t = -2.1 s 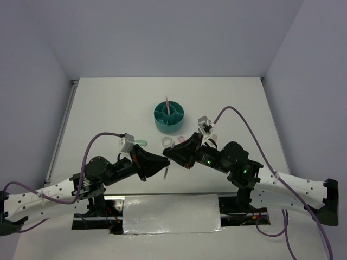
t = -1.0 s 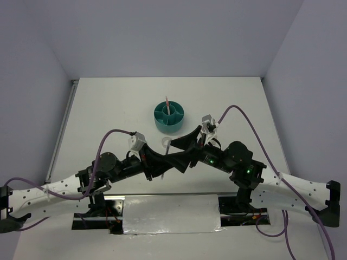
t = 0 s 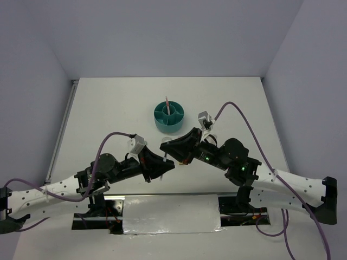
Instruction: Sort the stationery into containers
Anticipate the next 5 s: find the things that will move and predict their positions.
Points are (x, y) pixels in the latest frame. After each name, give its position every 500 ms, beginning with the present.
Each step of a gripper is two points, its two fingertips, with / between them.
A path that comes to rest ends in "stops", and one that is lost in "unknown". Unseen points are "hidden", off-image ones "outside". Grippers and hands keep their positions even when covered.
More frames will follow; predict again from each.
pale purple pen: (164, 161) (160, 161) (156, 163) (154, 162) (155, 162) (158, 151) (166, 124) (172, 100) (168, 100) (167, 105) (167, 106)
robot's left gripper: (174, 163)/(175, 165) (167, 163)/(168, 165) (162, 165)/(163, 167) (158, 164)/(159, 166) (164, 161)/(165, 163) (164, 161)/(165, 164) (141, 144)/(159, 150) (134, 152)/(151, 158) (136, 165)/(153, 171) (132, 160)/(149, 162) (145, 148)/(161, 147)
robot's right gripper: (160, 146)/(160, 145) (153, 148)/(154, 147) (151, 150)/(152, 149) (147, 149)/(148, 148) (148, 154)/(151, 148) (151, 155)/(151, 155) (170, 122)/(171, 121) (171, 92)/(172, 92) (164, 92)/(165, 92) (162, 105)/(171, 101) (182, 99)/(196, 95)

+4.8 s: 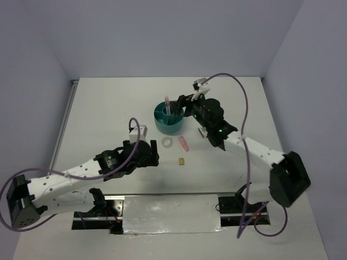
clear tape roll: (167, 142) hidden hidden hidden hidden (165, 141) (164, 141) (163, 142) (167, 137) (181, 113) (180, 107)
robot's left gripper: (140, 155)/(157, 156) (157, 144)/(170, 143) (154, 141)/(165, 140) (159, 143)/(163, 143) (157, 148)/(157, 148) (161, 140)/(161, 140) (162, 140)/(162, 140) (161, 141)/(161, 141) (146, 139)/(164, 140) (130, 140)/(150, 144) (119, 148)/(138, 154)
robot's right gripper: (171, 101)/(185, 97) (196, 120)/(210, 115) (195, 129)/(209, 125) (195, 131)/(208, 126) (190, 135)/(202, 130) (173, 147)/(182, 142) (164, 143)/(173, 139) (162, 136)/(167, 135) (162, 134)/(165, 133) (184, 104)/(187, 103) (177, 96)/(180, 95)

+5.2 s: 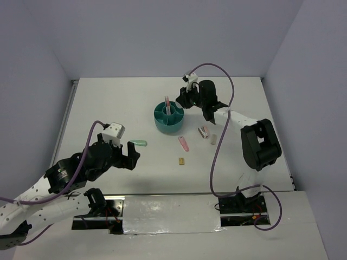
clear tape roll: (179, 104) (178, 107) (178, 110) stops
translucent green correction tape: (138, 143) (138, 143) (138, 143) (138, 143) (138, 143) (138, 143) (138, 143) (141, 144) (143, 145) (149, 146) (152, 142)
robot's left gripper: (121, 147)/(140, 154) (121, 147)/(140, 154) (122, 147)/(140, 154) (121, 147)/(140, 153) (109, 152)/(129, 148) (91, 147)/(111, 141) (82, 148)/(103, 142) (85, 146)/(106, 141) (116, 144)/(134, 142) (139, 137)/(152, 138) (153, 137)/(155, 138)
robot's right gripper: (176, 99)/(179, 97) (175, 99)/(178, 98) (174, 101)/(179, 99) (177, 105)/(184, 101) (173, 137)/(183, 130) (148, 150)/(154, 140) (140, 149)/(144, 139) (142, 148)/(144, 144) (147, 150)/(149, 146) (153, 154)/(155, 150) (154, 153)/(158, 147)

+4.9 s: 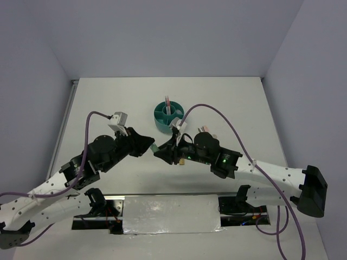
translucent green correction tape: (154, 147) (148, 124) hidden hidden hidden hidden hidden hidden hidden hidden hidden
translucent pink correction tape: hidden (183, 144) (183, 144) (183, 144) (183, 144) (183, 144) (184, 144) (183, 144) (173, 141) (170, 141) (168, 136)
robot's left gripper: (151, 138)/(153, 139) (145, 118)/(148, 119) (153, 96)/(156, 97) (161, 94)/(163, 95) (152, 92)/(166, 96) (121, 103)/(140, 100) (109, 130)/(128, 133) (120, 136)/(137, 138) (158, 134)/(170, 134) (167, 131)/(173, 132) (170, 129)/(173, 129)
robot's right gripper: (154, 153)/(157, 148) (167, 153)/(180, 140) (179, 158)/(191, 145) (177, 161)/(189, 149) (176, 162)/(188, 150) (175, 149)/(191, 143) (180, 148)/(190, 143) (188, 148)/(192, 147) (173, 146)/(176, 144) (169, 146)/(172, 144) (164, 146)/(178, 138)

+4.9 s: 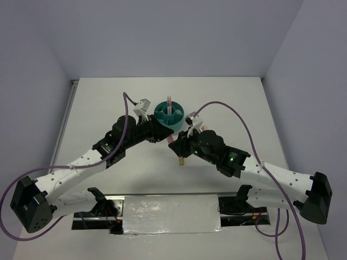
translucent pink correction tape: (170, 140) (156, 116) (150, 98) (157, 100) (161, 106) (162, 109) (162, 109) (162, 109) (162, 109) hidden hidden
robot's left gripper: (171, 131)/(173, 131) (142, 92)/(146, 93) (149, 86)/(152, 87) (156, 88)/(159, 89) (157, 91)/(161, 92) (147, 91)/(161, 92) (118, 115)/(134, 109) (114, 132)/(132, 129) (119, 134)/(136, 133) (119, 135)/(136, 139) (122, 136)/(138, 140)
robot's right gripper: (168, 144)/(174, 141) (178, 144)/(194, 136) (181, 149)/(196, 140) (180, 151)/(195, 142) (179, 153)/(194, 143) (177, 153)/(193, 145) (178, 160)/(188, 157) (182, 160)/(182, 160) (162, 152)/(165, 150) (157, 118)/(159, 116) (160, 118)/(162, 115)

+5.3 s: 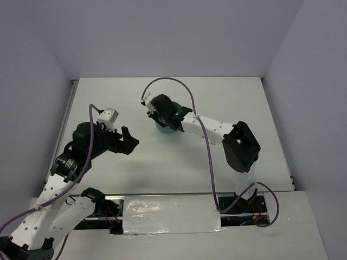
off-white eraser: (214, 139) (214, 139) (214, 139) (214, 139) hidden hidden hidden hidden hidden hidden (161, 121)
robot's left gripper: (122, 136)/(138, 141) (123, 136)/(139, 141) (112, 134)/(130, 137) (101, 136)/(121, 135) (101, 136)/(121, 135) (102, 136)/(121, 135) stops
robot's right gripper: (160, 120)/(163, 116) (158, 121)/(163, 115) (198, 119)/(211, 119) (213, 137)/(223, 139) (214, 140)/(219, 140) (213, 139)/(216, 139) (167, 120)/(169, 117) (159, 115)/(161, 112) (159, 117)/(163, 113) (163, 124)/(169, 118) (196, 121)/(207, 118)

